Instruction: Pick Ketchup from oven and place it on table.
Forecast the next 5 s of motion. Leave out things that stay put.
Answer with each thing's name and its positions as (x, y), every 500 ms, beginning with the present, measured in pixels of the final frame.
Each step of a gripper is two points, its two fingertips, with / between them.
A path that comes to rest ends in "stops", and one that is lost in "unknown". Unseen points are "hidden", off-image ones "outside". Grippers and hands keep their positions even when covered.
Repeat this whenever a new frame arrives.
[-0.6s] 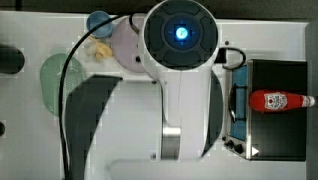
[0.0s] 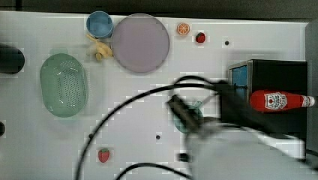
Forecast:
red ketchup bottle: (280, 101) (280, 101) (280, 101) (280, 101) (280, 101) (282, 100) (285, 99) (276, 93) (254, 84) hidden hidden
gripper: (209, 141)/(181, 109) (263, 124)/(248, 91) (286, 128)/(280, 97) (300, 114)/(298, 85) (276, 114)/(276, 89) (273, 114)/(272, 94) (279, 108)/(278, 90) (281, 109)/(276, 89) (247, 83)/(236, 60) (177, 82)/(160, 67) (167, 101)/(153, 89)

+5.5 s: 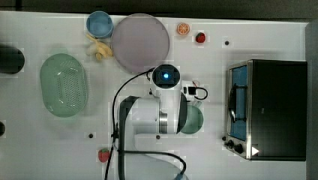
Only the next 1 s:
gripper: (173, 110)/(161, 99) (176, 113)/(161, 99) (179, 108)/(162, 92)

